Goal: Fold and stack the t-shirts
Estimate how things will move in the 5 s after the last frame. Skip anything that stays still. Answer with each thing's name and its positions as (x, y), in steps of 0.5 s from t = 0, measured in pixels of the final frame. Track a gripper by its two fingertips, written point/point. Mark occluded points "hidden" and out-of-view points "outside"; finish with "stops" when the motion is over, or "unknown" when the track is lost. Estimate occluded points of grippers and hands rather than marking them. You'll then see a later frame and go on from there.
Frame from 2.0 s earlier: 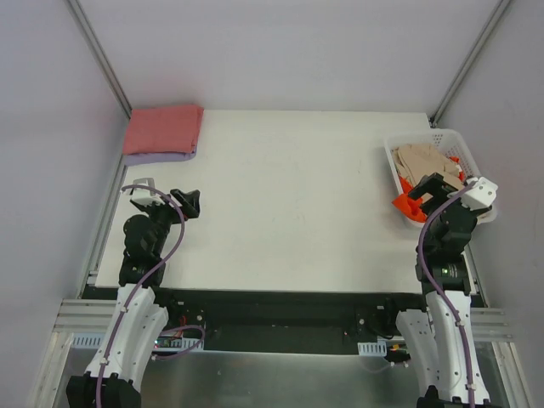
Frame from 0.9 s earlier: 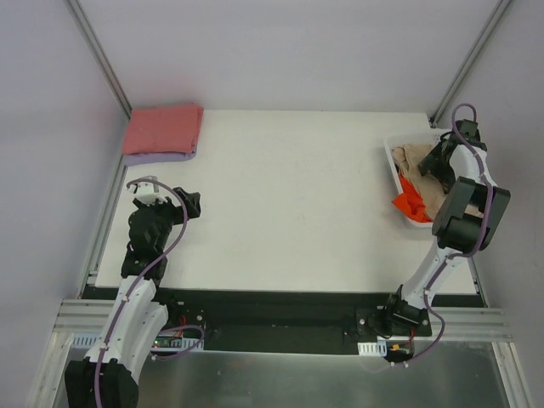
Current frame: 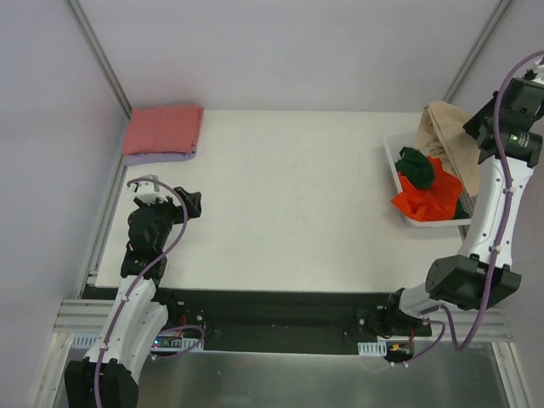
tan t-shirt: (453, 145) (313, 143) (267, 210) (266, 211) (266, 211) (268, 210) (265, 204) (254, 181) (244, 196) (250, 213) (266, 241)
robot's left gripper: (171, 197)/(198, 192) (170, 196)/(198, 191) (168, 196)/(195, 188) (173, 226)/(198, 211) (177, 245)/(197, 226) (187, 232)/(188, 231) (169, 204)/(170, 203) (107, 149)/(108, 148) (33, 115)/(34, 114) (164, 69)/(167, 68) (182, 147)/(211, 141)
robot's right gripper: (472, 123)/(476, 126) (339, 120)/(343, 120) (343, 190)/(373, 188) (273, 203)/(299, 190) (246, 206)/(266, 196) (274, 204)/(276, 203) (322, 177)/(323, 177) (404, 135)/(405, 135) (457, 159)/(458, 159) (394, 160)/(399, 161) (359, 184)/(389, 185)

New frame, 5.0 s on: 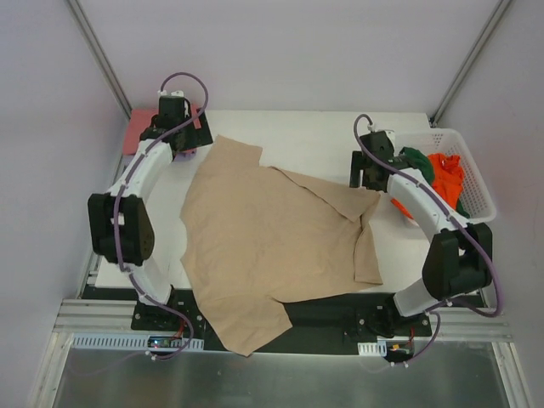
tan t-shirt: (266, 241) (266, 241) (266, 240) (264, 238) (268, 234) (268, 234) (265, 229) (266, 228) stops
robot's left gripper: (181, 145)/(209, 138) (192, 212)/(219, 202) (186, 228)/(212, 216) (180, 225)/(206, 213) (180, 218)/(207, 208) (182, 214)/(209, 205) (185, 203)/(210, 192) (181, 198)/(206, 187) (178, 198)/(203, 186) (183, 193)/(208, 180) (202, 192)/(228, 183)
robot's right gripper: (361, 183)/(391, 186) (341, 219)/(361, 202) (353, 214)/(360, 206) (359, 194)/(360, 194) (364, 143)/(388, 132) (343, 189)/(373, 184) (316, 256)/(342, 252) (315, 255)/(342, 253) (375, 251)/(404, 262) (344, 223)/(371, 229) (326, 190)/(351, 195)

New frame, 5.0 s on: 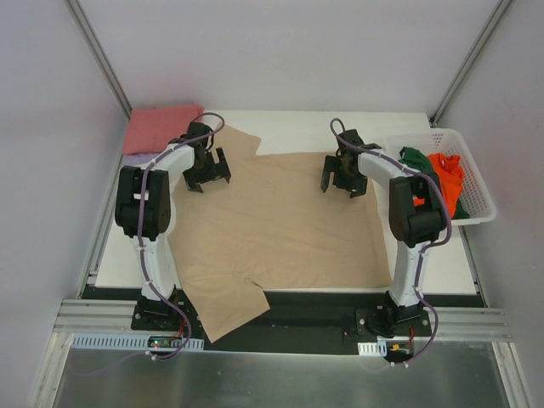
tan t-shirt: (269, 227) (275, 206) (280, 194) (280, 194) (280, 194) (280, 194) (280, 194) (280, 193) stops
robot's left gripper: (203, 190)/(228, 181) (215, 165)/(239, 157) (223, 155)/(246, 147) (210, 186)/(239, 180) (204, 279)/(228, 267) (208, 289)/(225, 283) (220, 288)/(221, 287) (209, 271)/(210, 271) (201, 272)/(202, 272) (215, 266)/(215, 265) (219, 263)/(220, 263)
robot's right gripper: (326, 191)/(351, 195) (336, 176)/(360, 182) (341, 166)/(365, 171) (340, 184)/(371, 185) (362, 224)/(392, 232) (365, 228)/(394, 237) (368, 227)/(397, 237) (371, 234)/(399, 247) (375, 256)/(399, 272) (377, 250)/(392, 260) (378, 251)/(386, 256)

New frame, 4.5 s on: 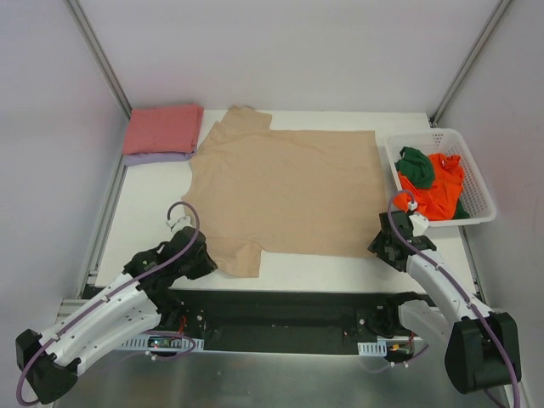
tan t-shirt: (280, 192) (283, 190) (285, 188) (287, 184) (286, 173) (286, 170) (286, 170) (285, 175) (284, 205) (284, 213) (284, 213)
robot's left gripper: (214, 266)/(215, 266) (219, 263)/(220, 263) (223, 256)/(224, 255) (224, 218)/(225, 217) (219, 181)/(220, 181) (221, 162)/(225, 160) (211, 171)/(236, 159) (221, 201)/(243, 187) (209, 245)/(231, 229) (215, 249)/(238, 235) (227, 245)/(250, 231)
robot's right gripper: (377, 250)/(392, 260) (378, 251)/(386, 256) (380, 250)/(381, 250) (380, 225)/(380, 225) (382, 195)/(382, 195) (378, 177)/(380, 178) (354, 173)/(379, 181) (329, 194)/(353, 200) (333, 234)/(358, 240) (328, 238)/(354, 241) (329, 242)/(354, 245)

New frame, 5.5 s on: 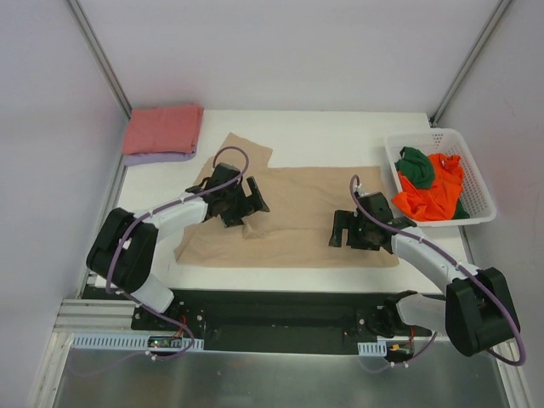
tan t-shirt: (284, 213) (284, 213) (284, 214) (278, 220) (269, 229) stops
robot's left gripper: (245, 221)/(268, 209) (254, 176)/(280, 172) (219, 226)/(246, 219) (205, 246)/(231, 235) (195, 257)/(221, 244) (195, 200)/(223, 188) (202, 136)/(227, 130) (214, 151)/(227, 148) (220, 151)/(221, 151) stops
robot's right gripper: (330, 243)/(356, 246) (335, 238)/(362, 241) (331, 238)/(358, 244) (325, 249)/(351, 253) (322, 257)/(348, 262) (326, 221)/(354, 225) (332, 190)/(360, 194) (339, 185)/(366, 190) (343, 173)/(370, 178) (345, 174)/(366, 180) (354, 180)/(358, 181)

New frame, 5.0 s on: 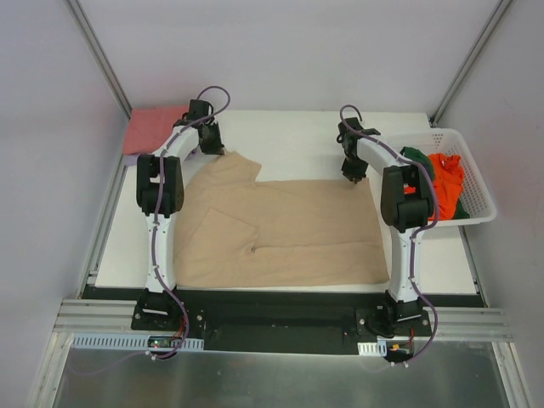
tan t-shirt: (269, 229) (272, 232) (274, 239) (275, 245) (275, 247) (275, 247) (273, 248) (269, 249) (280, 234) (296, 210) (296, 206)
robot's left gripper: (223, 152)/(224, 152) (226, 164)/(226, 164) (215, 198)/(216, 197) (198, 216)/(199, 215) (193, 236)/(195, 234) (182, 246)/(205, 227) (201, 256)/(224, 239) (188, 234)/(213, 216) (214, 230)/(236, 213) (285, 135)/(299, 122) (299, 127)/(315, 121)
robot's right gripper: (354, 180)/(358, 181) (358, 186)/(358, 186) (360, 200)/(360, 200) (366, 207)/(366, 207) (367, 225)/(370, 226) (362, 234)/(391, 242) (336, 226)/(363, 230) (338, 227)/(365, 231) (326, 227)/(352, 230) (303, 256)/(325, 259) (285, 256)/(304, 254)

